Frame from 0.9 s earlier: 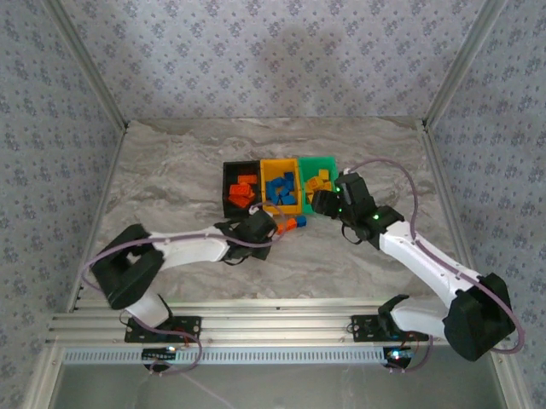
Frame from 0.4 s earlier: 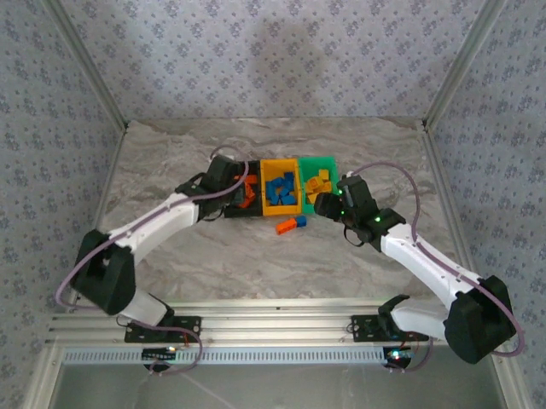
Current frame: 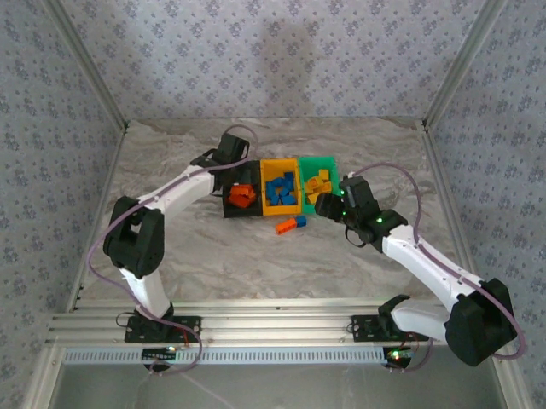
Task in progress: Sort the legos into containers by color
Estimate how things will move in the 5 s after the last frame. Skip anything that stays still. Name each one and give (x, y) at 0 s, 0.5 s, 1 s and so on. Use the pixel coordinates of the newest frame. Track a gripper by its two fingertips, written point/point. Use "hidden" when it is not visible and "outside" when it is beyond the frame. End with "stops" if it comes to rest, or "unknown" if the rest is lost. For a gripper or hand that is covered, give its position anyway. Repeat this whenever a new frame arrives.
long red lego brick: (286, 226) (286, 226) (286, 226) (286, 228) (286, 233) (259, 189) (249, 182) (253, 193) stops
robot's left gripper: (231, 174)/(251, 173) (257, 211)/(278, 218) (268, 230)/(287, 238) (276, 225)/(291, 233) (282, 239)/(287, 243) (253, 198)/(261, 199) (236, 182)/(247, 182) (231, 169)/(261, 167) (208, 227)/(237, 223) (198, 238)/(227, 231) (195, 242)/(223, 234)
robot's right gripper: (321, 202)/(342, 207) (326, 205)/(346, 212) (327, 204)/(348, 211) (329, 204)/(350, 210) (330, 205)/(351, 212) (331, 207)/(352, 214) (332, 211)/(352, 218) (312, 225)/(333, 228) (293, 224)/(313, 223) (295, 222)/(304, 221) (278, 190)/(287, 189)

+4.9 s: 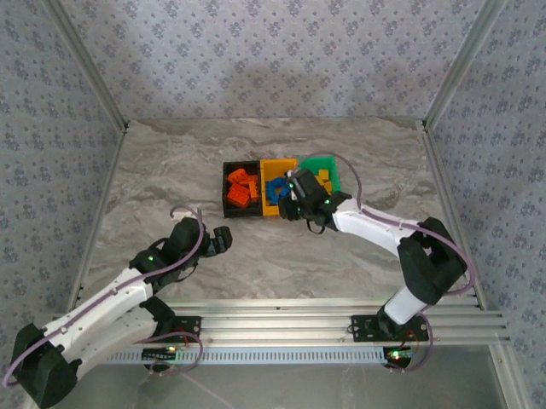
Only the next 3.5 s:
robot's left gripper: (197, 240)/(225, 232) (191, 243)/(219, 235) (184, 241)/(212, 231) (160, 221)/(190, 209) (127, 203)/(158, 191) (151, 208)/(180, 204) (149, 200)/(178, 195) (149, 200)/(178, 195)
robot's right gripper: (284, 207)/(293, 205) (270, 181)/(289, 180) (289, 174)/(315, 173) (322, 191)/(354, 197) (336, 193)/(368, 198) (344, 191)/(377, 195) (378, 196)/(408, 203) (369, 193)/(398, 197)

